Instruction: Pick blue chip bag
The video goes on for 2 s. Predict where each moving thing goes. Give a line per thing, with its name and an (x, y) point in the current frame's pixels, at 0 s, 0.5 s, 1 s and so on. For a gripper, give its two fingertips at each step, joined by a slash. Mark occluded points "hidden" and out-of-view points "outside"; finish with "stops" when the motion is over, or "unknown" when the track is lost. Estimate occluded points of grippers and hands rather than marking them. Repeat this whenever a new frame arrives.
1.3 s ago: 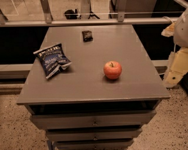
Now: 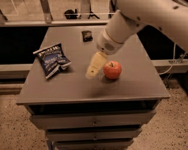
blue chip bag: (53, 60) (53, 60) (53, 60) (53, 58) (53, 56)
robot gripper: (89, 77)/(99, 42) (69, 77)/(81, 45) (49, 76)/(63, 49) (51, 70)/(60, 52) (53, 63)/(57, 56)

